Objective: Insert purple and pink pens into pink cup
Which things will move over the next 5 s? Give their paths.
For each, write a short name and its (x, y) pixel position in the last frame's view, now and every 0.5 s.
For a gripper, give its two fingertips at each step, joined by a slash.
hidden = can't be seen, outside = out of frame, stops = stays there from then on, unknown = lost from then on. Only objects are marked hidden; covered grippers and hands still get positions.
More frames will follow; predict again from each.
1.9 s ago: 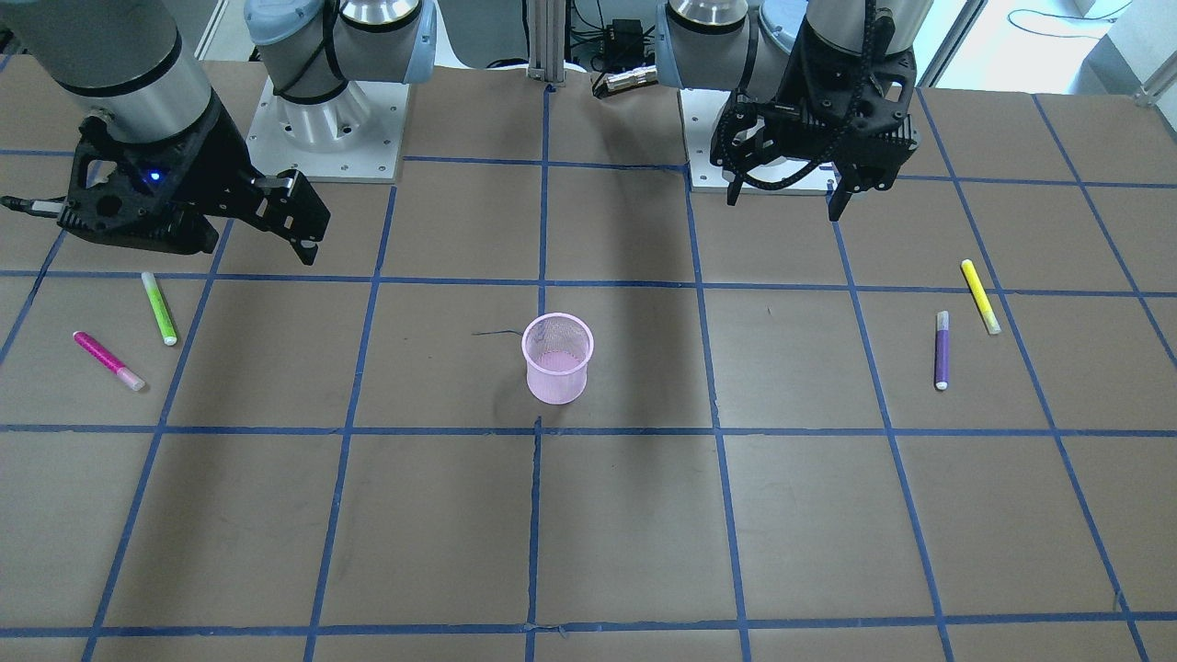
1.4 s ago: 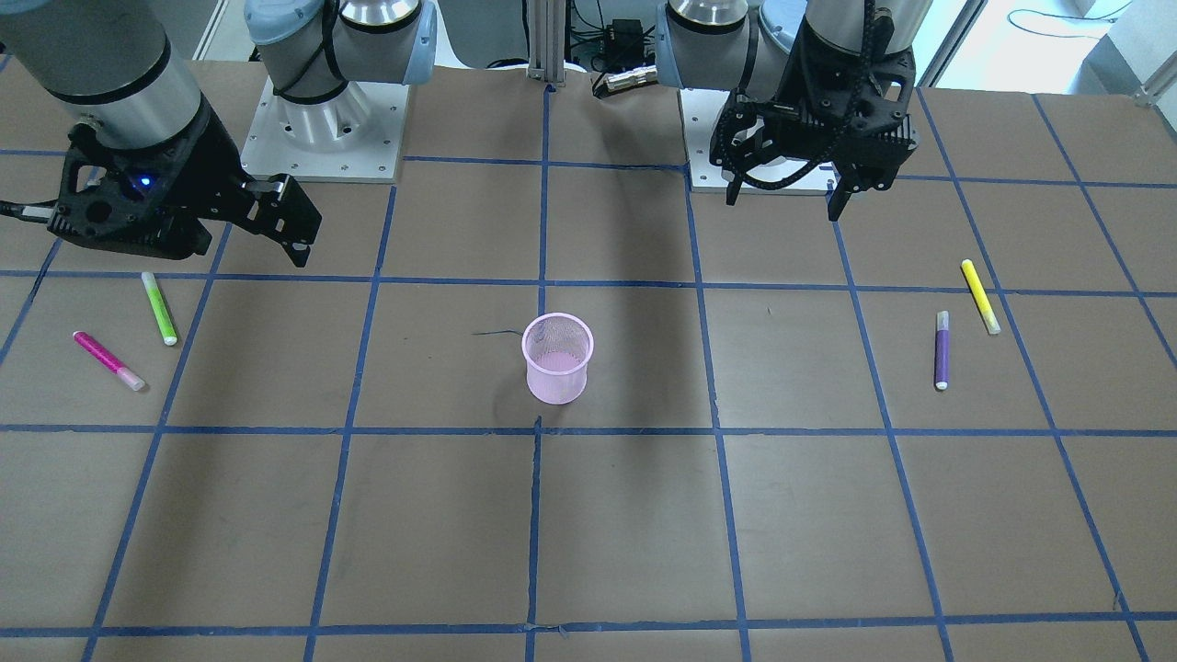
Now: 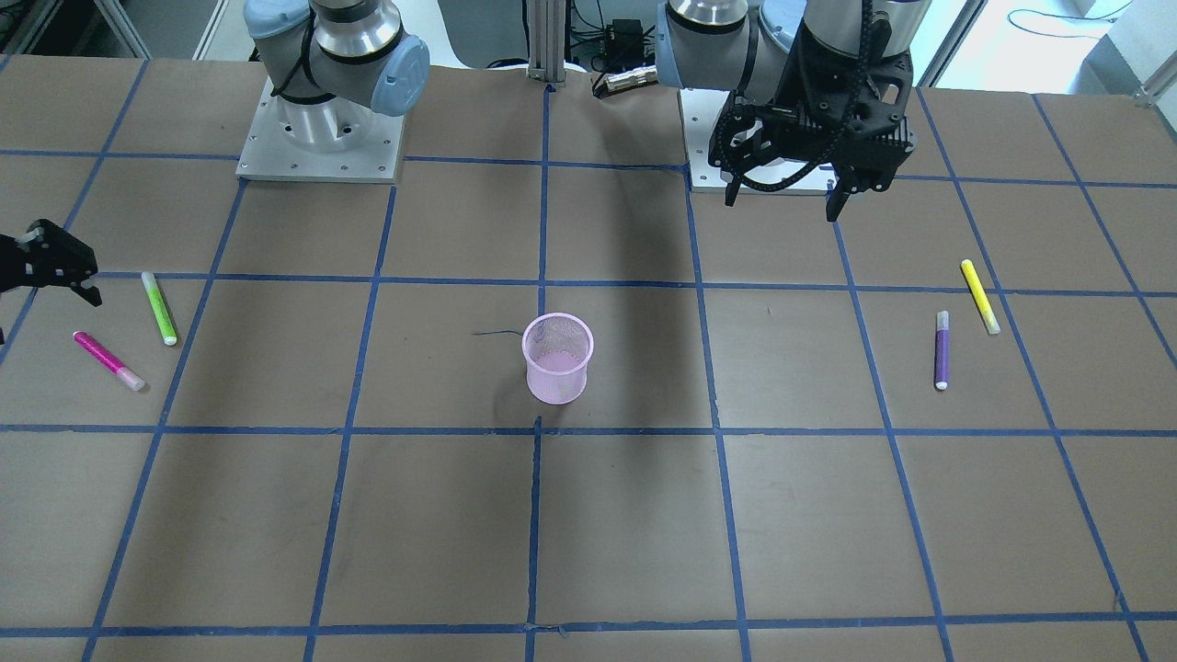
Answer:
pink pen: (109, 360) (109, 360) (109, 360) (109, 360) (108, 360) (104, 357) (95, 360) (67, 387) (100, 412) (281, 424) (394, 388)
robot's left gripper: (825, 216)/(733, 202) (839, 225)/(749, 212) (903, 264)/(823, 257) (973, 311)/(901, 298) (1004, 353)/(936, 329) (1002, 371)/(938, 344) (986, 385)/(926, 357) (972, 386)/(915, 359) (966, 383)/(916, 360) (947, 379)/(928, 370) (948, 380)/(937, 375)
robot's right gripper: (95, 301)/(5, 336) (43, 318)/outside (44, 337)/outside (78, 337)/(32, 389) (103, 332)/(63, 378) (104, 330)/(68, 371) (82, 338)/(73, 348) (31, 340)/(20, 350) (33, 397)/(20, 410) (235, 406)/(225, 420) (381, 372)/(375, 384)

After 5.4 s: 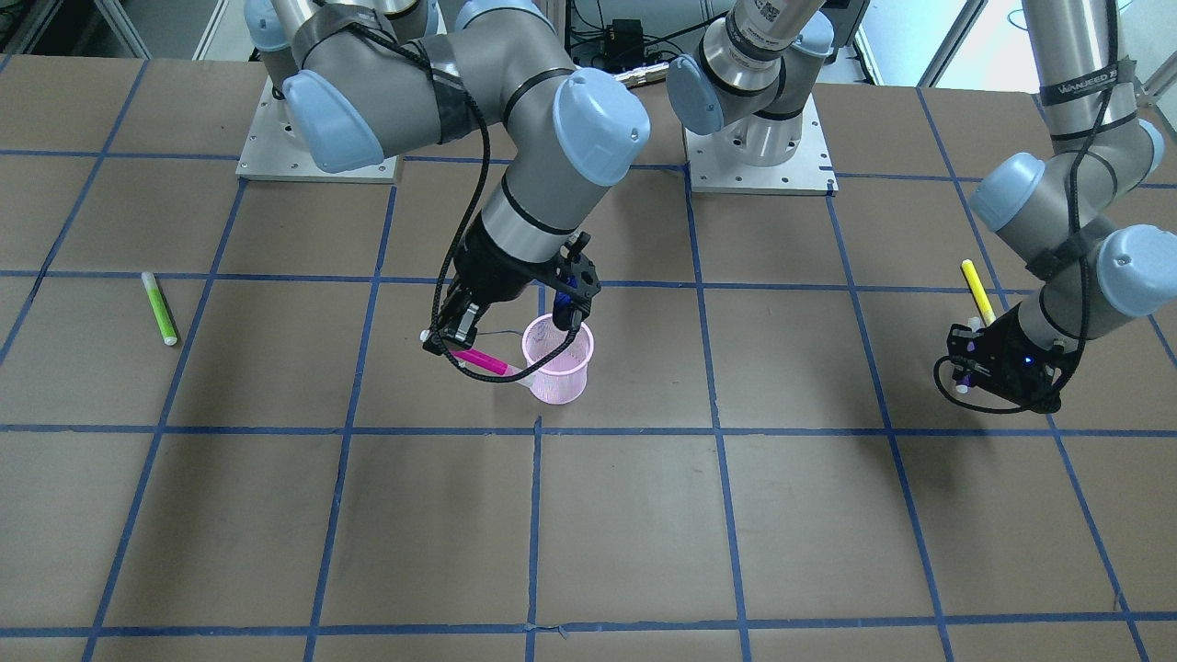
pink pen: (480, 360) (502, 341) (523, 322) (534, 329) (542, 342) (548, 352) stops
purple pen: (967, 355) (960, 352) (952, 350) (948, 352) (944, 356) (901, 359) (770, 360) (647, 359) (589, 344) (559, 334) (562, 332)
robot's left gripper: (965, 382)/(954, 377) (965, 379)/(953, 373) (948, 373)/(937, 367) (945, 373)/(934, 367) (943, 376)/(932, 371) (913, 390)/(902, 383) (789, 403)/(777, 395) (634, 382)/(621, 374) (557, 366)/(543, 359) (555, 359)/(542, 352) (558, 352)/(546, 346)
robot's right gripper: (433, 339)/(429, 350) (463, 313)/(461, 324) (490, 302)/(490, 312) (498, 296)/(497, 306) (508, 288)/(504, 323) (450, 295)/(421, 344) (303, 297)/(217, 338) (278, 308)/(177, 320) (300, 306)/(203, 315) (292, 284)/(195, 286) (289, 287)/(191, 288)

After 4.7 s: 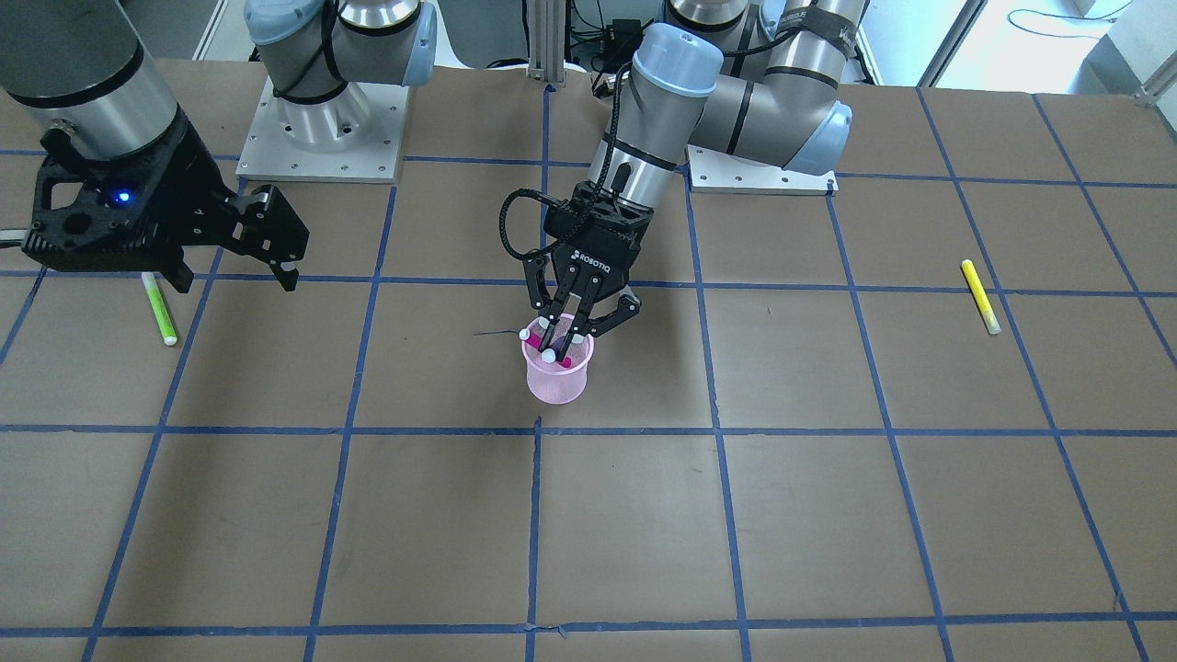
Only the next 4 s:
purple pen: (561, 331) (562, 333) (562, 338) (562, 349) (561, 359) stops
robot's left gripper: (556, 358)/(543, 351) (560, 351)/(547, 345) (558, 360)/(546, 354) (560, 362)/(545, 355) (583, 370)/(533, 347) (606, 392)/(537, 366) (734, 353)/(647, 338) (838, 275)/(746, 265) (842, 260)/(751, 249)
robot's right gripper: (291, 284)/(194, 285) (286, 286)/(188, 286) (295, 271)/(199, 266) (319, 239)/(230, 233) stops

